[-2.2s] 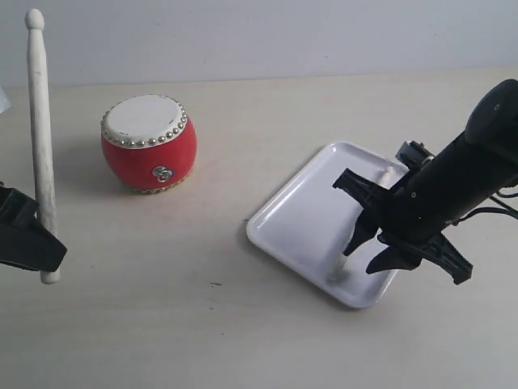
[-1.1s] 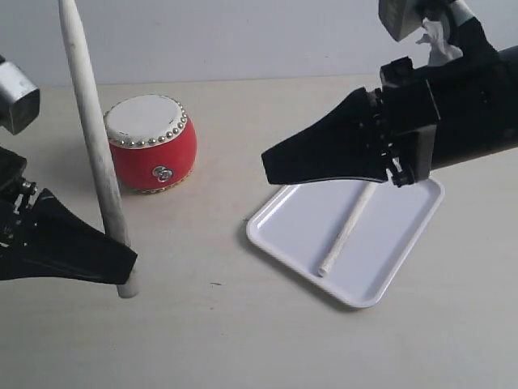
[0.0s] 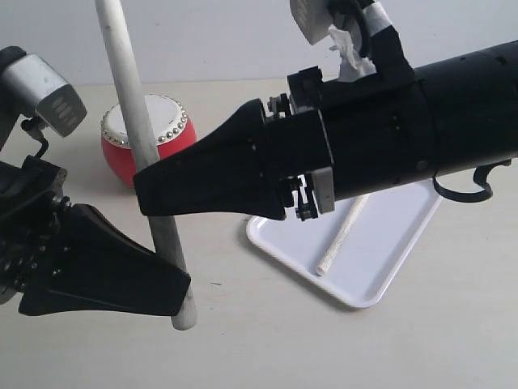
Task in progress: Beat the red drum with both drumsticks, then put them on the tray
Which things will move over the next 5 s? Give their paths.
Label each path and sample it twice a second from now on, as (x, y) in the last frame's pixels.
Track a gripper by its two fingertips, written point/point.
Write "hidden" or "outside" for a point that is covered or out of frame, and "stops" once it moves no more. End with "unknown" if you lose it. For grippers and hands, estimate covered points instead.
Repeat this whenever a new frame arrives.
white wooden drumstick: (142, 148) (142, 148) (142, 148) (142, 148) (143, 149) (148, 153) (148, 156) (176, 144) (214, 128) (257, 135) (308, 178)
robot's left gripper: (186, 295)/(188, 302) (186, 295)/(188, 302) (186, 295)/(188, 302) (186, 295)/(188, 302) (186, 295)/(188, 302) (191, 300)/(194, 306) (198, 298)/(200, 302) (199, 296)/(202, 299) (200, 281)/(215, 284) (194, 295)/(194, 295) (61, 234)/(61, 235)
robot's right gripper: (131, 198)/(168, 194) (130, 199)/(167, 195) (128, 202)/(164, 199) (133, 182)/(171, 186) (121, 192)/(154, 200) (125, 201)/(151, 206) (139, 203)/(151, 205) (140, 203)/(153, 204) (148, 188)/(161, 192) (266, 118)/(278, 128) (302, 175)/(312, 186)

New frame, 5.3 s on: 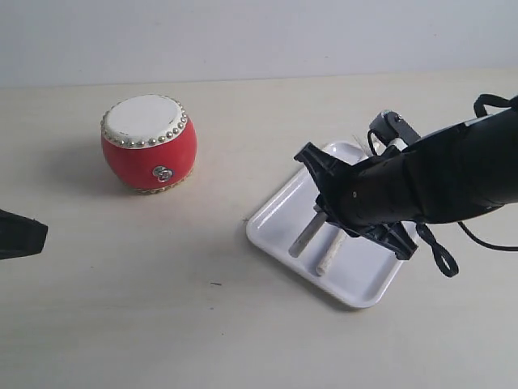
white wooden drumstick: (335, 200) (334, 206) (308, 198) (332, 209) (340, 212) (332, 208) stops
white wooden drumstick: (350, 220) (352, 220) (358, 223) (361, 223) (360, 223) (357, 222) (353, 220) stops
robot's left gripper: (43, 240)/(44, 241) (42, 248)/(42, 248) (42, 248)/(42, 248) (41, 246)/(41, 246) (42, 196)/(42, 196) (42, 220)/(42, 220) stops
robot's right gripper: (317, 207)/(327, 217) (328, 213)/(338, 222) (321, 204)/(343, 226) (317, 129)/(337, 136) (330, 19)/(330, 19) (347, 35)/(348, 35) (347, 35)/(348, 35) (347, 35)/(348, 35) outside outside outside

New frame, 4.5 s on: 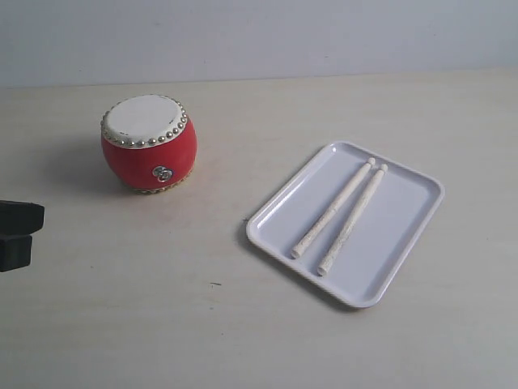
robot's left gripper: (41, 218)/(42, 219) (41, 218)/(42, 218) (41, 218)/(42, 218) (41, 218)/(42, 218) (41, 218)/(42, 218) (35, 211)/(35, 211) outside outside outside outside outside

